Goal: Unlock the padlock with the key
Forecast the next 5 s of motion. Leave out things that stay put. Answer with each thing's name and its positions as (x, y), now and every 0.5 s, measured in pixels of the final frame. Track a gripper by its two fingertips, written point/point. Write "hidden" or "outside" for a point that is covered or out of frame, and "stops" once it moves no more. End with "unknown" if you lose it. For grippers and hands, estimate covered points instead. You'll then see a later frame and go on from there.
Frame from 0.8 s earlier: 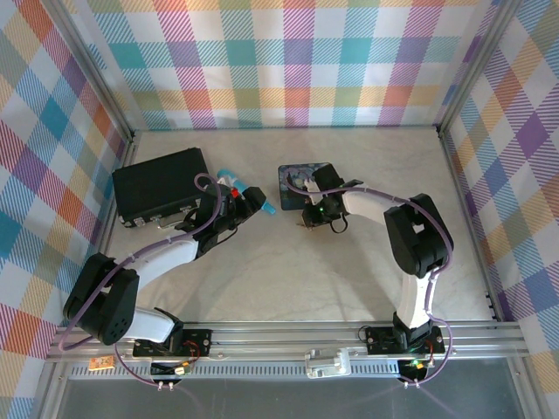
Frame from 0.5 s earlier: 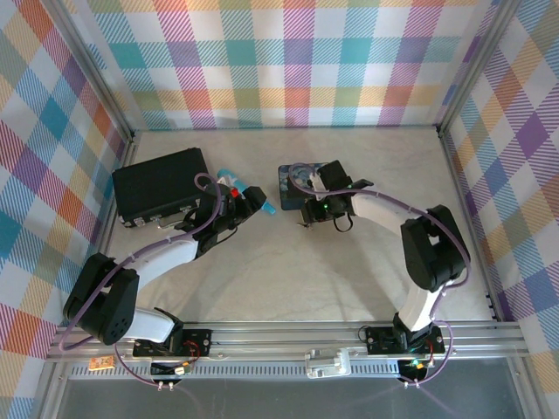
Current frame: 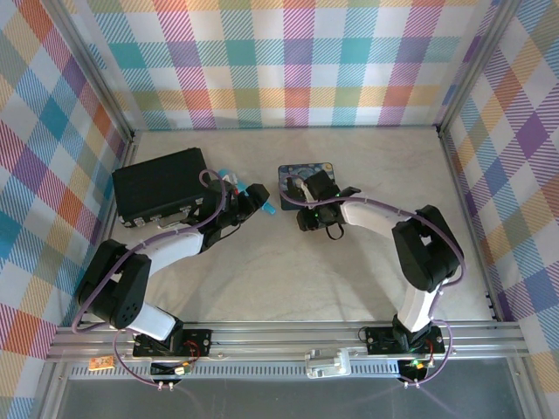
dark blue painted tin box: (307, 186) (307, 186) (302, 183) (299, 184) (299, 185) (299, 184) (300, 185) (300, 185) (310, 188) (322, 192) (326, 193)
robot's left gripper: (253, 203)/(266, 192) (255, 201)/(267, 189) (259, 195)/(270, 185) (281, 208)/(286, 203) (293, 207)/(299, 201) (298, 204)/(298, 203) (298, 204)/(298, 204) (297, 204)/(297, 204) (292, 201)/(292, 201) stops
robot's right gripper: (304, 223)/(314, 220) (308, 225)/(312, 223) (310, 216)/(311, 216) (303, 221)/(304, 220) (301, 221)/(303, 220) (302, 221)/(303, 220) (309, 204)/(329, 203) (315, 182)/(336, 188) (322, 187)/(337, 196) (342, 197)/(357, 207) (333, 194)/(357, 204)

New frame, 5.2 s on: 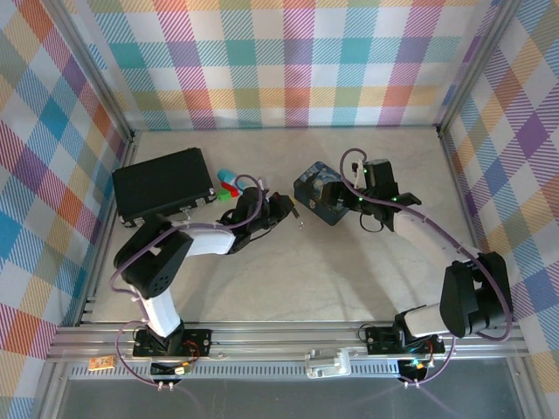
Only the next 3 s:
small black padlock: (295, 212) (284, 249) (292, 253) (299, 254) stops
small silver keys on a ring: (300, 223) (284, 262) stops
robot's left gripper: (293, 201)/(293, 201) (286, 238)/(286, 238) (284, 244)/(296, 242) (243, 198)/(267, 192) (164, 215)/(193, 203) (155, 217)/(183, 207) (170, 212)/(199, 206)
robot's right gripper: (326, 193)/(352, 198) (325, 206)/(351, 209) (334, 204)/(361, 205) (367, 200)/(397, 204) (373, 202)/(402, 204) stops

